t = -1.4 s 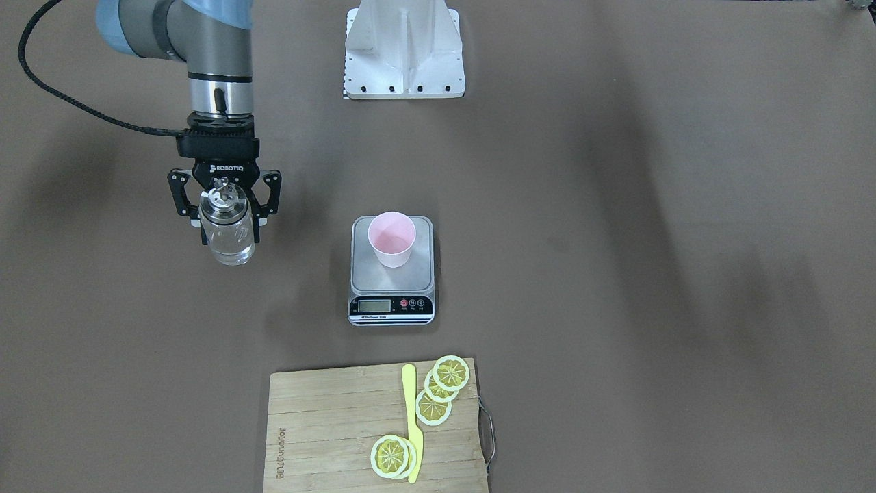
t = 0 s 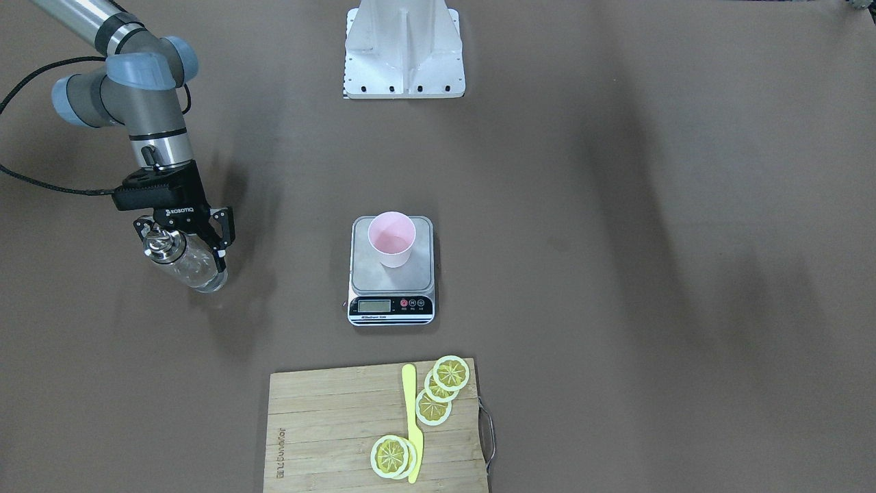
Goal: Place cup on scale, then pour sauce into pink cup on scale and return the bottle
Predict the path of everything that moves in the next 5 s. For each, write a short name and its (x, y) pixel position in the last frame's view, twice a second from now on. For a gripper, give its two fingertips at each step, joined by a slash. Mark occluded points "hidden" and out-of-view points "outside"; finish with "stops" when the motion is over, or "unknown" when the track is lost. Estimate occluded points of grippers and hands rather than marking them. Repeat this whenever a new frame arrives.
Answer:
robot's right gripper: (215, 274)/(178, 278) (210, 277)/(172, 280) (208, 279)/(171, 282) (208, 280)/(171, 283) (211, 281)/(174, 283) (213, 281)/(176, 283) (212, 281)/(176, 284) (217, 278)/(164, 280) (217, 276)/(163, 278) (212, 254)/(159, 258) (172, 218)/(116, 221)

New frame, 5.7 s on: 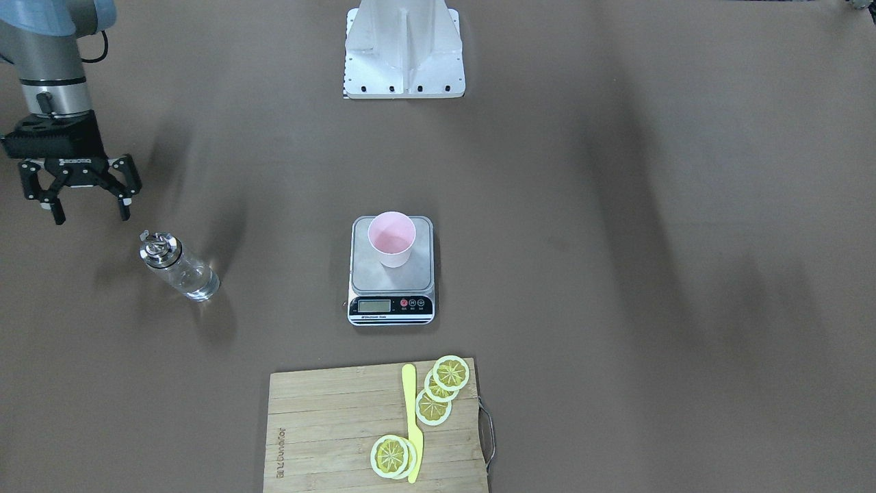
robot's right gripper: (113, 222)/(51, 226) outside outside outside outside outside outside outside stops

